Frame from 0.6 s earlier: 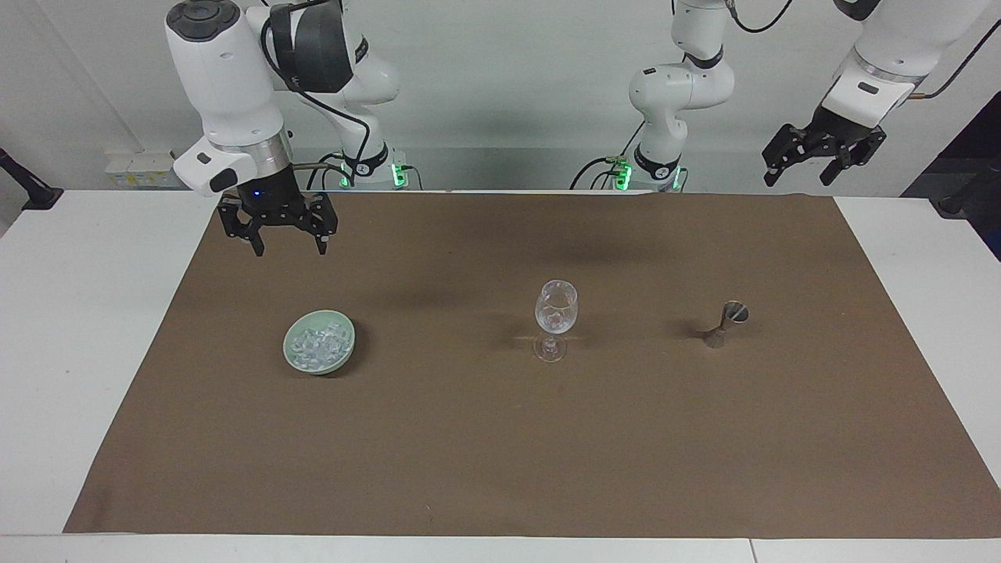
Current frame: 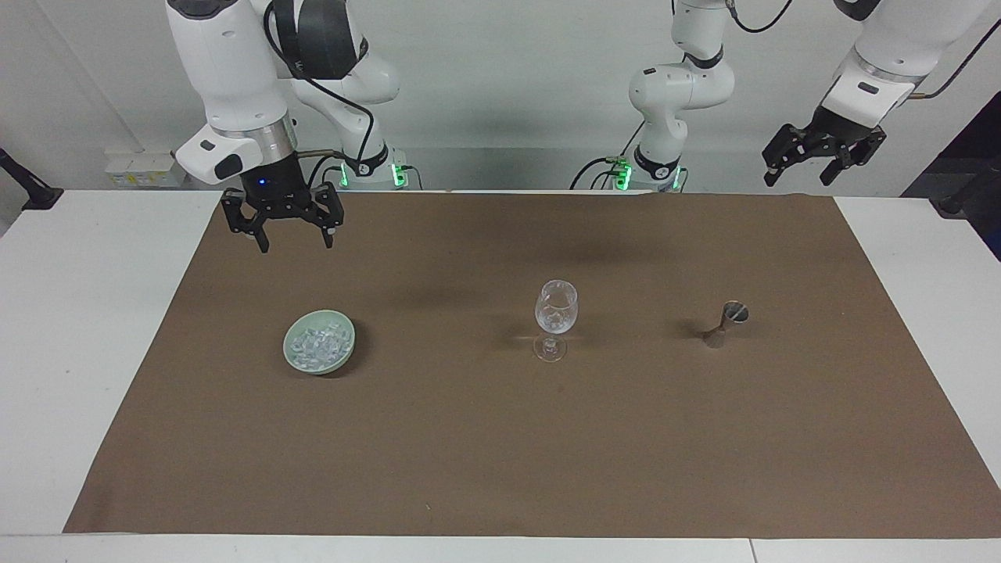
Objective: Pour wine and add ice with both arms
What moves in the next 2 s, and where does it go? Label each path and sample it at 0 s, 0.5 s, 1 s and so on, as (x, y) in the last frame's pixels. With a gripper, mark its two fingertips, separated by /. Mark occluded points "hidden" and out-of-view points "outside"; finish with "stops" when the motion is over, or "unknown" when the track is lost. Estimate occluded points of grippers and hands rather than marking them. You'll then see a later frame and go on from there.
robot's right gripper: (269, 247)/(328, 242) (256, 227)/(316, 222) (257, 218)/(315, 214) (252, 217)/(309, 213) unknown

